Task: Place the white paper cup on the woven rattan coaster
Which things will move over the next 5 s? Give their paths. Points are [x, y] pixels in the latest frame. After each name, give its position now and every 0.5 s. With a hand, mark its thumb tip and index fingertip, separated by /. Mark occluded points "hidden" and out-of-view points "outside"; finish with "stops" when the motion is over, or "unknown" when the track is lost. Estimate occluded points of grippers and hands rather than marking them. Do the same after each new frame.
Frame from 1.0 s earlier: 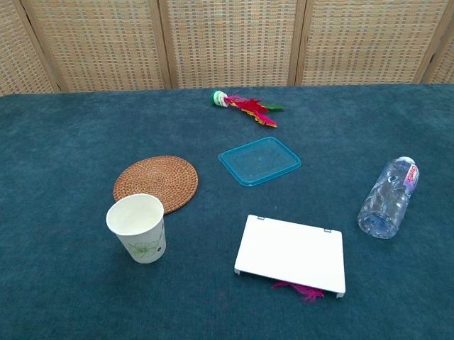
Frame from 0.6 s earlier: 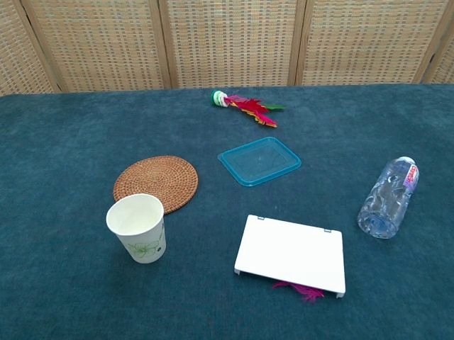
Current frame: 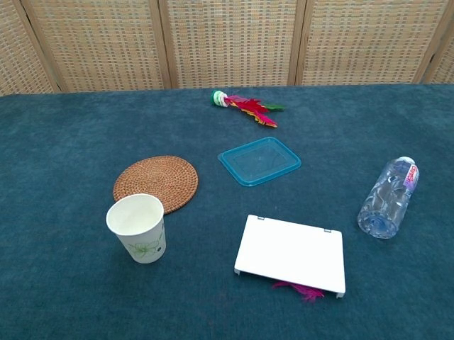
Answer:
white paper cup: [139, 227] [139, 227] [139, 227] [139, 227] [139, 227] [139, 227] [139, 227] [140, 216] [130, 168] [132, 148] [148, 162]
silver robot hand: outside outside [0, 198]/[56, 106] [26, 223]/[114, 137] [65, 238]/[160, 164] [90, 250]/[178, 188] [117, 241]/[185, 202] [123, 223]/[176, 197] [115, 177]/[161, 149] [119, 154]/[157, 129] [124, 172]/[168, 131]

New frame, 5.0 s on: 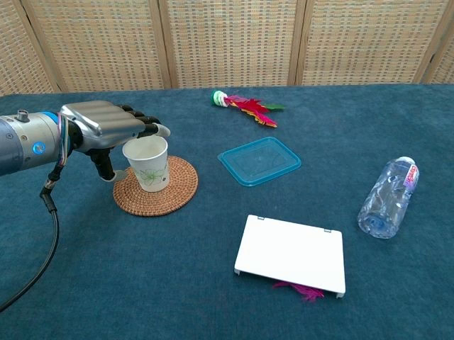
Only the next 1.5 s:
silver robot hand: [126, 174]/[170, 134] [93, 149]/[142, 91] [46, 126]/[96, 52] outside

